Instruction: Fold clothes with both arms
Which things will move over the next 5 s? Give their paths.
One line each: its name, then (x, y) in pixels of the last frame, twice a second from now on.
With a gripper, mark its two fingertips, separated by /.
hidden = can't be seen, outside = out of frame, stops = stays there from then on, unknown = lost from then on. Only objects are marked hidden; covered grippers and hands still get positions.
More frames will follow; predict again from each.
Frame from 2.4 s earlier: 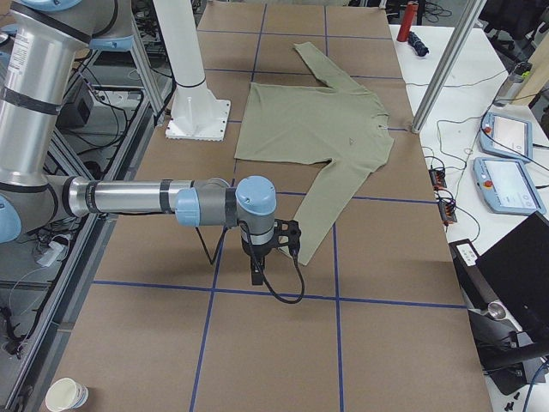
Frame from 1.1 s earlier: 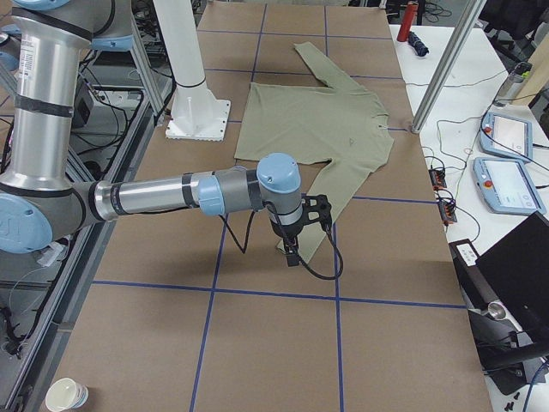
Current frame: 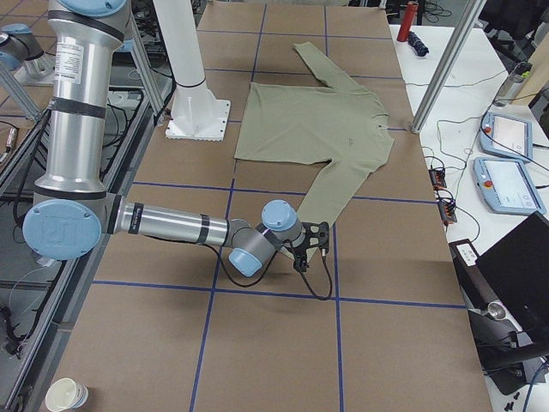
olive green long-sleeve shirt: (321, 135) (321, 135) (321, 135) (321, 135) (321, 135) (321, 134) (320, 132) (320, 129) (318, 125) stops
robot's right gripper: (307, 243)/(306, 267) (308, 247)/(308, 265) (309, 250)/(309, 266) (308, 250)/(308, 266) (308, 251)/(308, 264) (310, 248)/(310, 249) (318, 206)/(318, 207) (337, 138)/(337, 139) (355, 88)/(354, 88) (347, 67)/(347, 67) (340, 65)/(339, 65)

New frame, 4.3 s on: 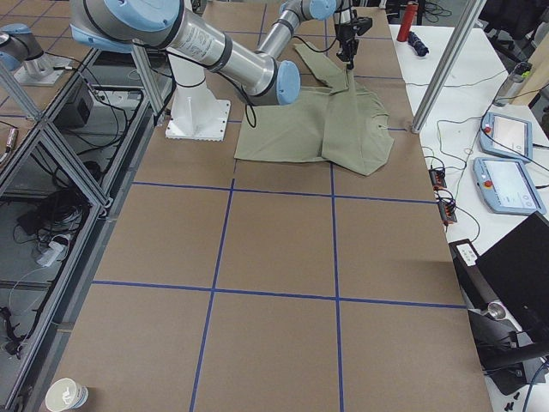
robot's left gripper: outside outside outside outside outside outside outside (322, 10)/(311, 18) (312, 16)/(301, 24) (303, 29)/(293, 37) (298, 39)/(287, 46)
robot's right gripper: (351, 70)/(351, 71) (341, 65)/(341, 65) (342, 65)/(341, 66) (346, 62)/(340, 68) (355, 54)/(345, 65) (371, 63)/(363, 74) (374, 86)/(370, 99) (376, 122)/(379, 140) (364, 185)/(375, 207) (341, 215)/(354, 241) (338, 217)/(350, 243)

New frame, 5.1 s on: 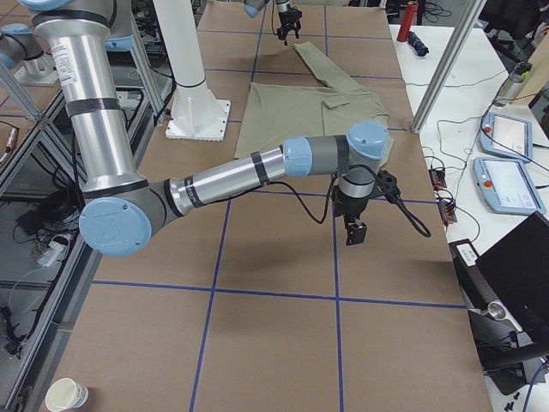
robot's left gripper: (297, 40)/(286, 47) (298, 43)/(288, 49) (297, 46)/(291, 50) (295, 48)/(295, 48) (312, 41)/(311, 41) (340, 49)/(339, 49) (351, 86)/(351, 87) (339, 122)/(339, 122) (325, 133)/(325, 133) (326, 126)/(321, 130) (342, 97)/(332, 107)
robot's right gripper: (337, 217)/(349, 243) (337, 217)/(349, 243) (336, 218)/(347, 244) (336, 218)/(347, 244) (333, 221)/(344, 248) (331, 224)/(342, 250) (330, 225)/(341, 252) (330, 226)/(340, 253) (330, 226)/(340, 253) (334, 222)/(345, 248) (339, 202)/(350, 226)

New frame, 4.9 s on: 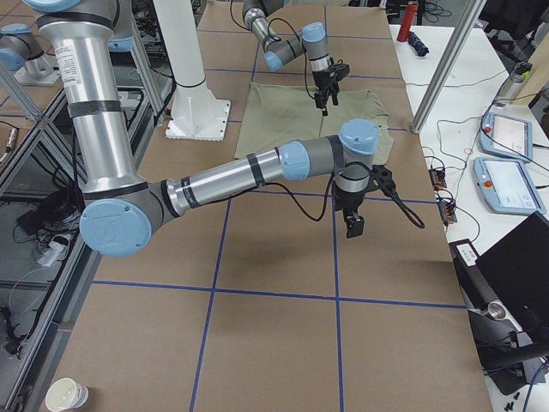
robot's left gripper: (336, 107)/(326, 116) (356, 65)/(344, 75) (351, 33)/(340, 44) (347, 24)/(337, 34) (342, 21)/(331, 30) stops
robot's right gripper: (338, 211)/(350, 236) (341, 173)/(347, 193) (331, 145)/(333, 161) (335, 127)/(335, 139) (336, 129)/(336, 138) (332, 135)/(332, 141) (331, 135)/(331, 139) (331, 136)/(332, 141) (331, 139)/(331, 139) (332, 139)/(332, 139) (333, 146)/(333, 146)

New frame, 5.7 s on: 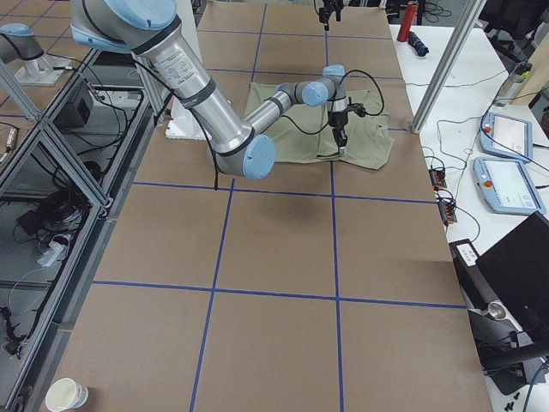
robot's left gripper: (338, 23)/(327, 31) (337, 23)/(326, 32) (335, 25)/(324, 32) (334, 24)/(324, 31) (332, 22)/(320, 29) (328, 21)/(317, 28) (307, 37)/(301, 42) (279, 66)/(278, 68) (263, 77)/(263, 80) (258, 80)/(257, 84) (254, 81)/(254, 85)
robot's right gripper: (341, 154)/(341, 154) (344, 153)/(346, 156) (339, 136)/(341, 150) (317, 134)/(316, 151) (296, 131)/(292, 150) (275, 134)/(268, 153) (265, 133)/(257, 152) stops

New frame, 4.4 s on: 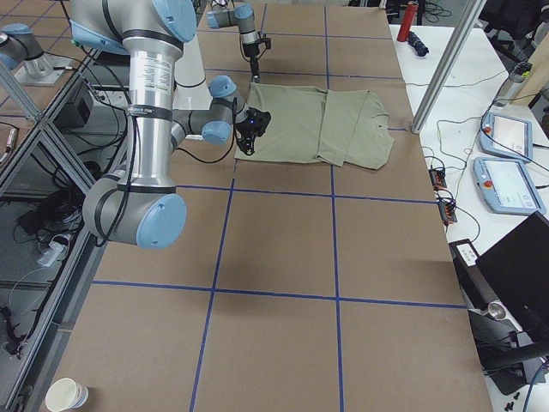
robot's right gripper: (263, 133)/(254, 152) (263, 134)/(254, 152) (263, 134)/(254, 152) (263, 134)/(254, 152) (264, 134)/(254, 152) (264, 134)/(254, 152) (264, 134)/(254, 152) (263, 138)/(252, 155) (254, 138)/(243, 155) (246, 147)/(239, 159) (243, 149)/(236, 161)

